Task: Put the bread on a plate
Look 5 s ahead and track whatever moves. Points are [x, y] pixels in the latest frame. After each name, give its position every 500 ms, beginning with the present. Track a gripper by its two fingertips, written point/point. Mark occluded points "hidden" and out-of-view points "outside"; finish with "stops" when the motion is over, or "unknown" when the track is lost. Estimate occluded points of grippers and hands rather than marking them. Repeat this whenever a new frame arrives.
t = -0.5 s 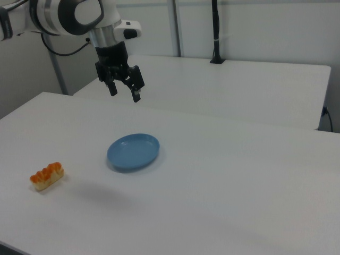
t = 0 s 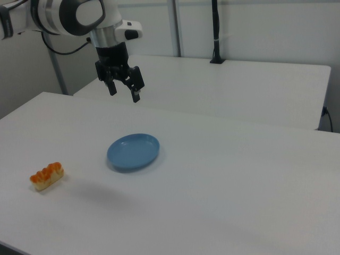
orange-topped bread: [47, 176] [47, 176] [47, 176] [48, 175] [51, 172] [54, 169] [75, 161] [105, 149] [122, 144] [126, 145] [129, 147]
gripper: [136, 101]/[115, 95] [131, 104]/[109, 99] [88, 128]/[64, 125] [54, 155]/[33, 153] [61, 176]/[42, 174] [59, 174]/[52, 173] [82, 151]/[79, 150] [121, 142]/[117, 140] [132, 146]/[123, 140] [133, 130]/[119, 123] [123, 114]/[106, 109]

